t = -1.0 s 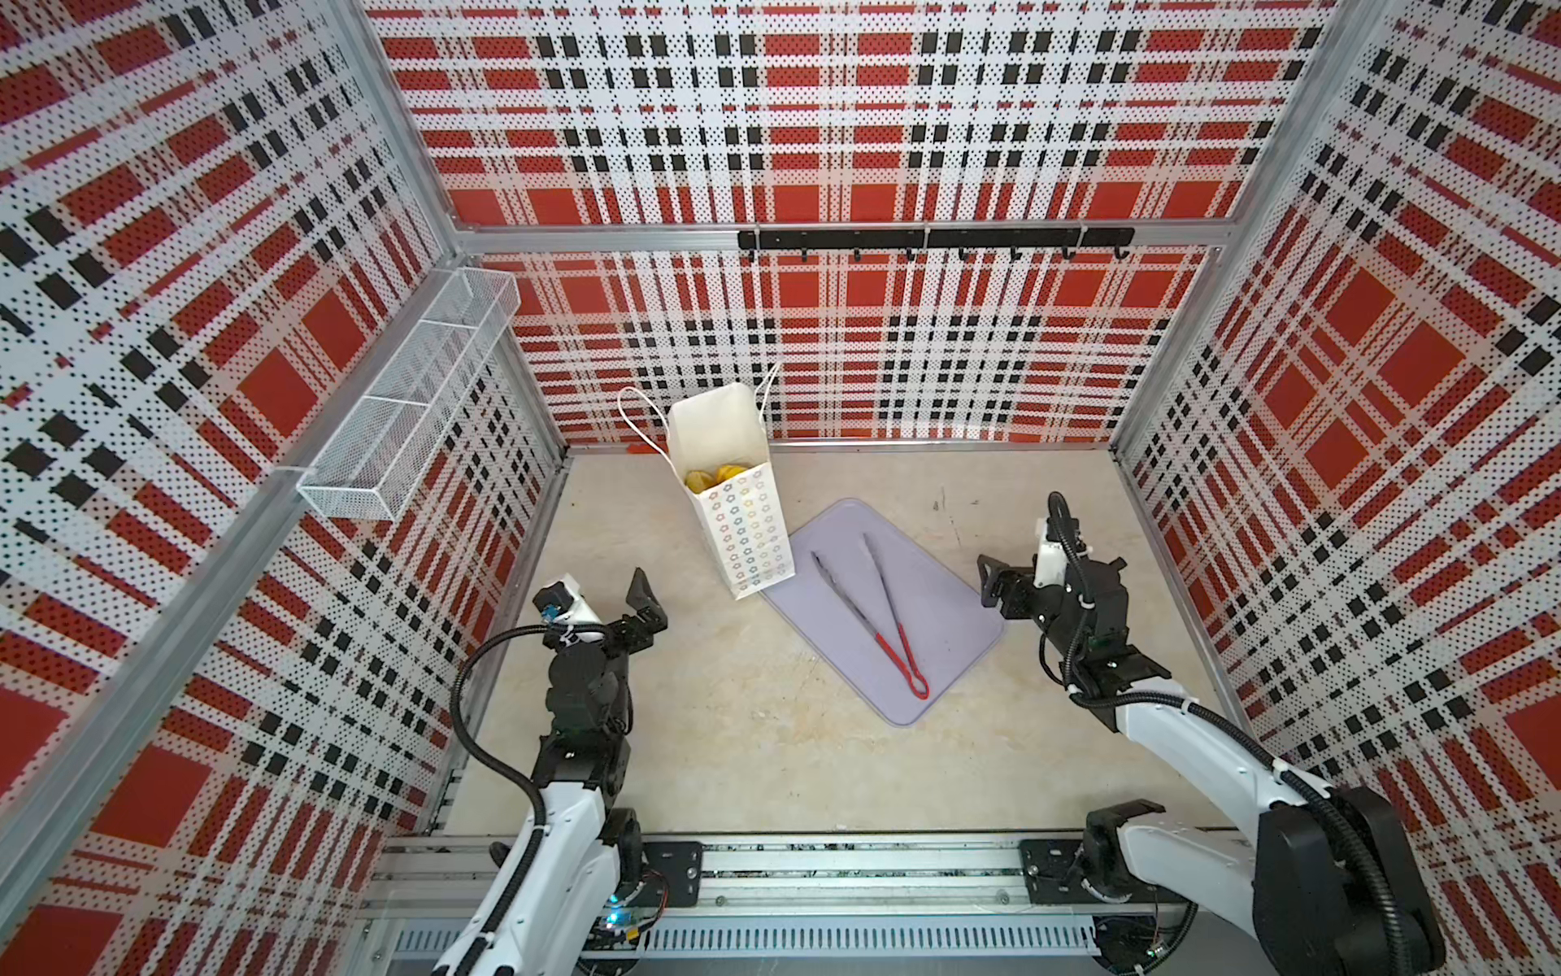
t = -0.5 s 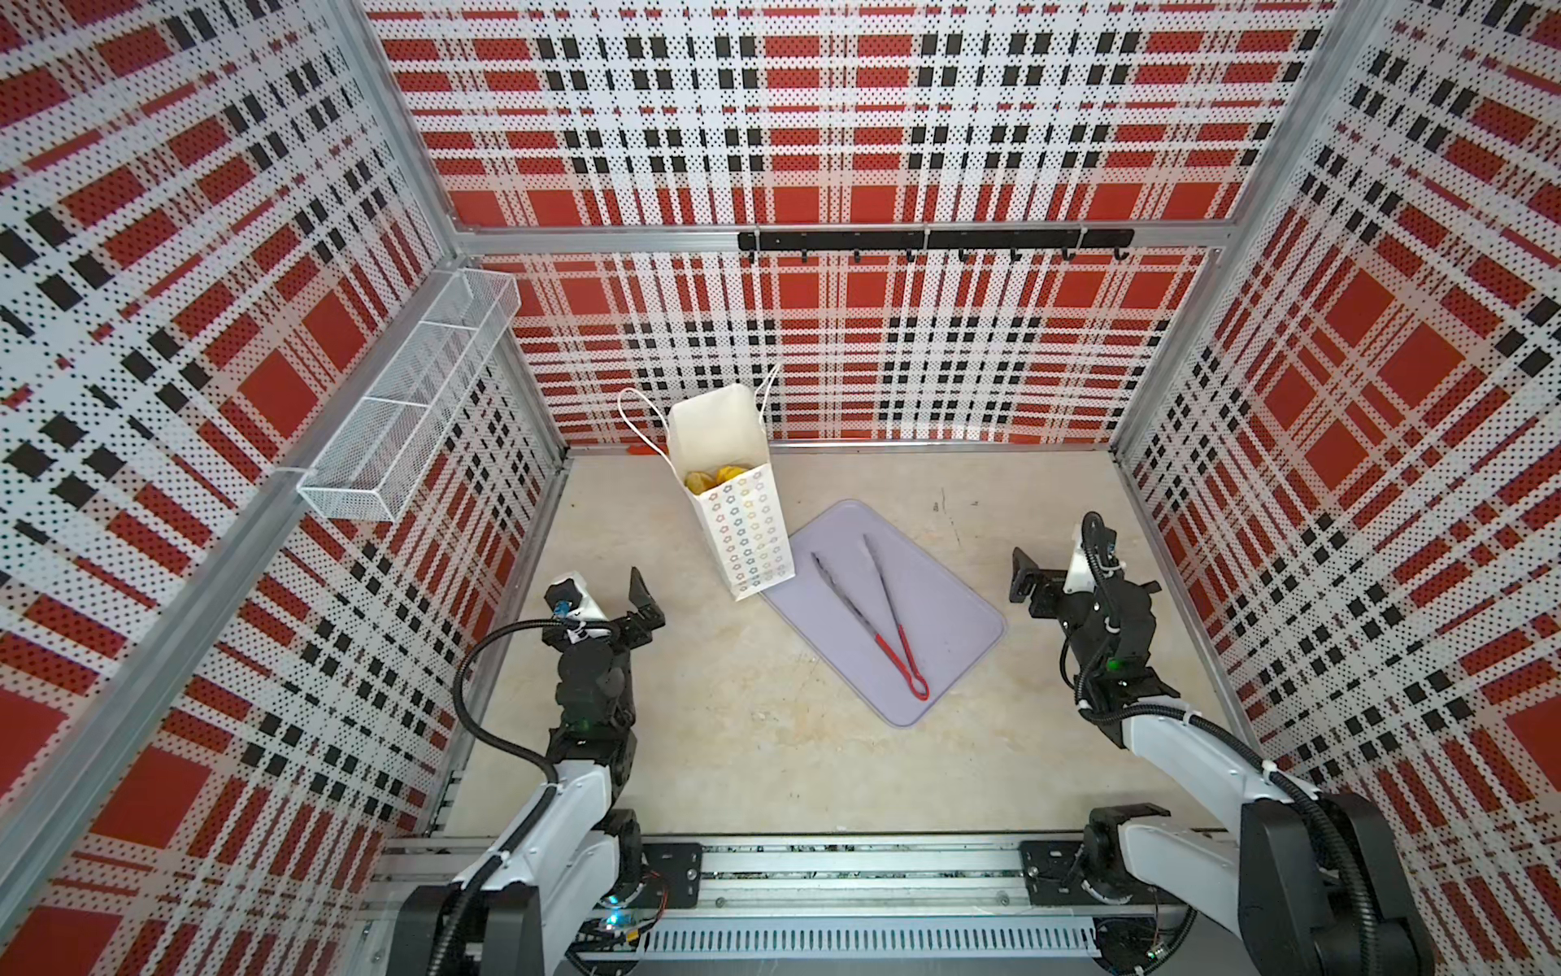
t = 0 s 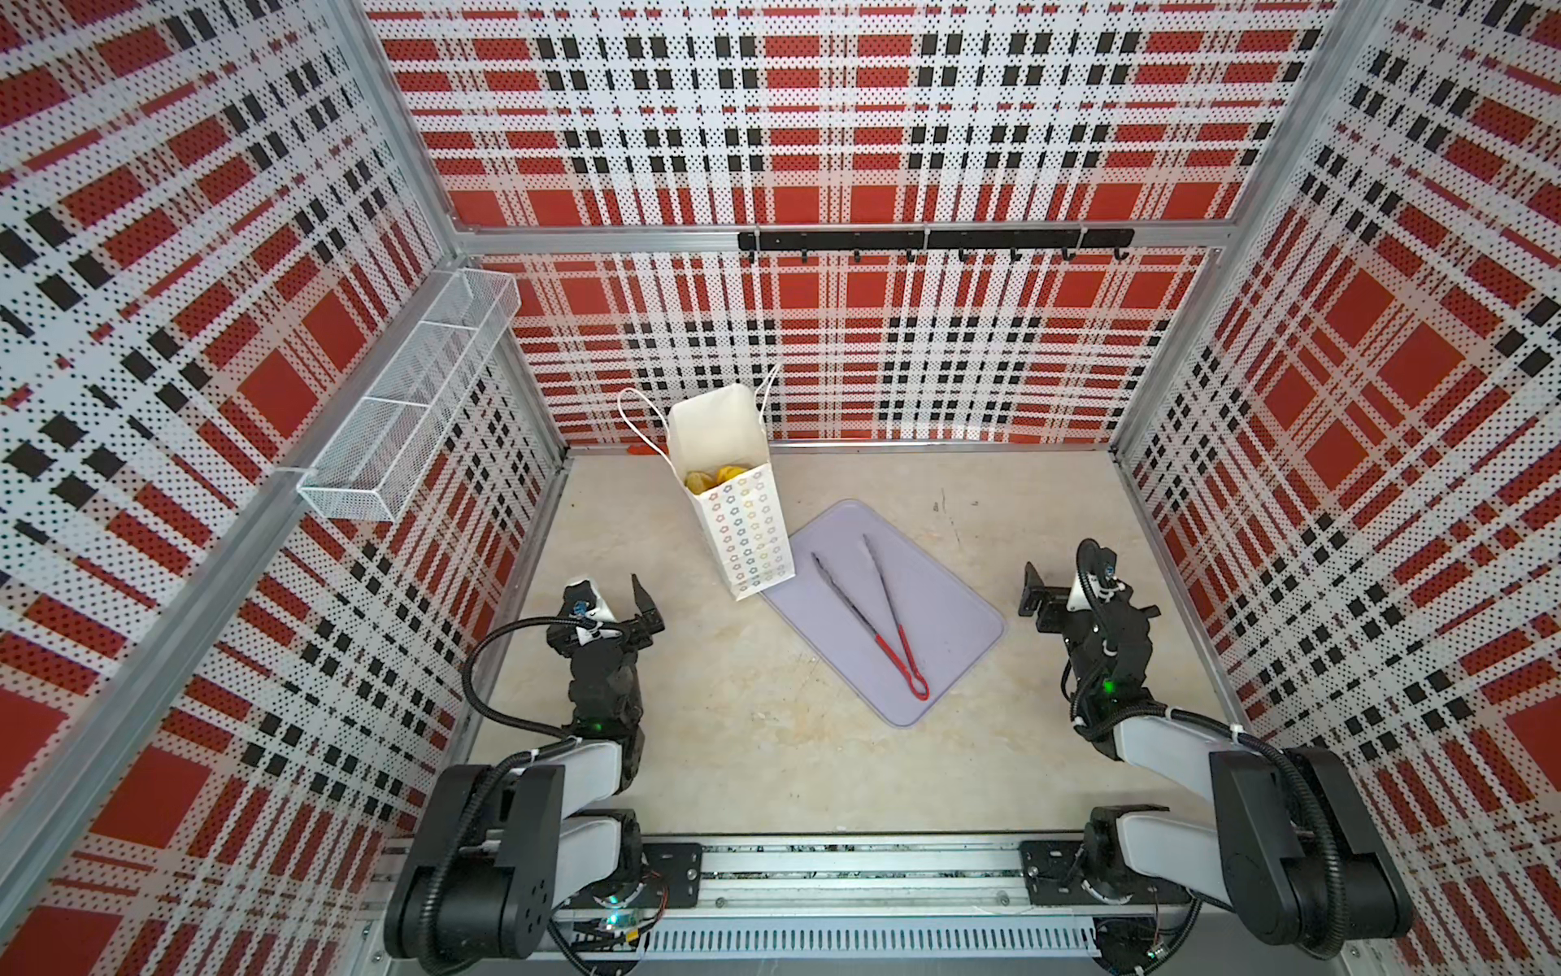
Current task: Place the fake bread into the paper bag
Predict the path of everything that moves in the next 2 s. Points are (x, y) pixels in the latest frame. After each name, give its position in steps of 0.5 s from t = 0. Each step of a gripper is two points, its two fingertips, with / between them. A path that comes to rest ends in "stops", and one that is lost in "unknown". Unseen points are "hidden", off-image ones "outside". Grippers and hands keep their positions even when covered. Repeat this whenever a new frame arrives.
robot's left gripper: (568, 601)/(632, 578) (588, 588)/(651, 572) (596, 573)/(659, 561) stops

